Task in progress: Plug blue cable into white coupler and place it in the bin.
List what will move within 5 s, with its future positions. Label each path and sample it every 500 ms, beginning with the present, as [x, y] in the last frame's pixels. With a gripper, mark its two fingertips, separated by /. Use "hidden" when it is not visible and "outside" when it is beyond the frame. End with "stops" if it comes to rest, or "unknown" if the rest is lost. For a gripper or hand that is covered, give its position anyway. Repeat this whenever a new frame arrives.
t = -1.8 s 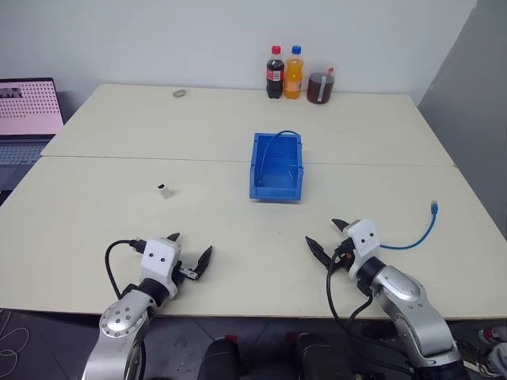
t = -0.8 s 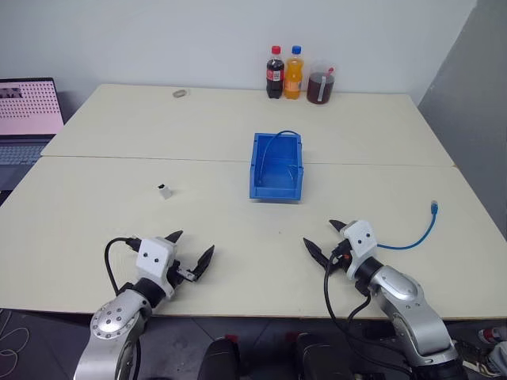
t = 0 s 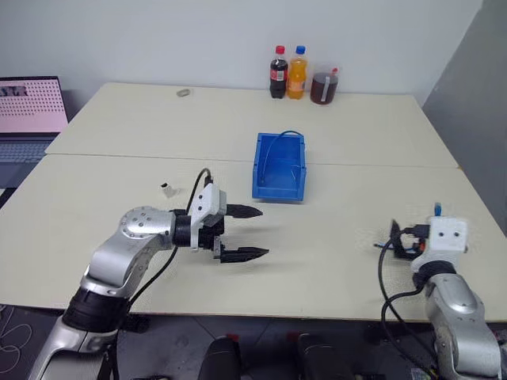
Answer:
blue ethernet cable: [417, 237] [417, 237] [422, 241] [428, 221] [357, 231] [309, 241] [300, 243] [299, 244] [305, 233] [320, 206] [336, 180]
left gripper: [263, 214]/[269, 251] [276, 218]/[278, 256] [277, 217]/[278, 256] [263, 216]/[268, 253] [221, 229]/[233, 259] [197, 237]/[213, 263] [207, 233]/[222, 260] [231, 228]/[243, 257] [247, 226]/[255, 249] [257, 216]/[263, 230] [267, 206]/[270, 212]
right gripper: [393, 219]/[440, 218] [414, 219]/[450, 218] [429, 220]/[441, 220] [423, 195]/[427, 192] [328, 216]/[330, 213] [270, 235]/[271, 231] [266, 245]/[266, 225] [282, 251]/[288, 222] [290, 253]/[301, 225] [290, 251]/[302, 227] [289, 248]/[304, 228]

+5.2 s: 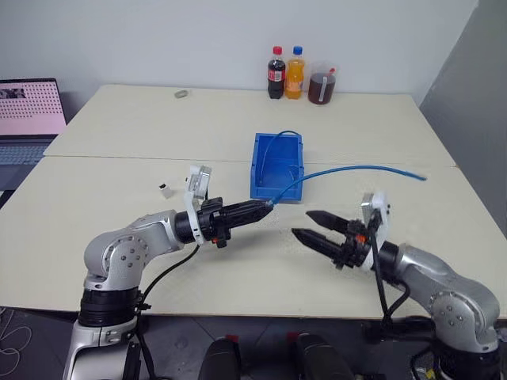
blue ethernet cable: [343, 173] [347, 178] [349, 181] [348, 186] [343, 193] [349, 191] [350, 189] [350, 189] [352, 192] [354, 194] [361, 200]
white coupler: [165, 192] [165, 192] [165, 192] [165, 192] [165, 192] [165, 192] [170, 189] hidden hidden [181, 205] [235, 228]
left gripper: [270, 203]/[273, 207] [273, 208]/[275, 211] [274, 209]/[276, 213] [270, 215]/[274, 222] [235, 224]/[250, 239] [152, 216]/[197, 214] [146, 211]/[185, 196] [154, 201]/[189, 185] [165, 203]/[189, 196] [175, 205]/[189, 208] [232, 226]/[240, 236]
right gripper: [291, 230]/[306, 212] [279, 206]/[290, 195] [273, 205]/[278, 198] [276, 210]/[278, 205] [273, 216]/[275, 211] [280, 210]/[282, 205] [282, 208]/[284, 203] [283, 208]/[285, 203] [284, 210]/[287, 205] [286, 212]/[288, 207] [291, 219]/[294, 214]

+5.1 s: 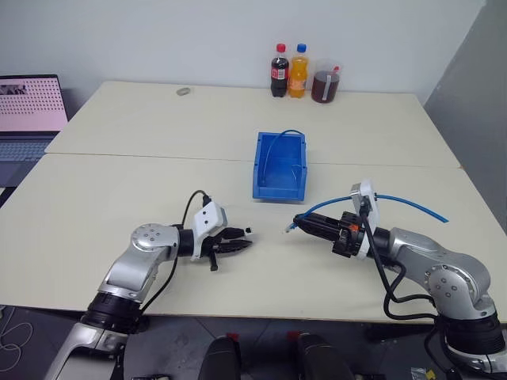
blue ethernet cable: [363, 201] [363, 209] [334, 207] [317, 208] [310, 209] [307, 209] [303, 209] [302, 207] [320, 190] [333, 152] [317, 135]
white coupler: [249, 234] [258, 245] [260, 249] [260, 249] [260, 249] [260, 250] [260, 250] [260, 253] [266, 235] [275, 196] [277, 176]
left gripper: [246, 231]/[253, 242] [257, 241]/[261, 253] [258, 245]/[262, 257] [258, 246]/[262, 258] [258, 246]/[262, 258] [258, 246]/[262, 259] [258, 246]/[262, 259] [258, 248]/[261, 262] [246, 222]/[256, 243] [231, 173]/[254, 198] [237, 149]/[264, 171]
right gripper: [292, 221]/[295, 216] [292, 229]/[295, 224] [273, 234]/[276, 227] [264, 238]/[266, 231] [261, 239]/[263, 233] [259, 240]/[261, 235] [257, 241]/[260, 236] [257, 244]/[260, 238] [267, 226]/[269, 219] [283, 181]/[284, 175] [292, 147]/[293, 143]

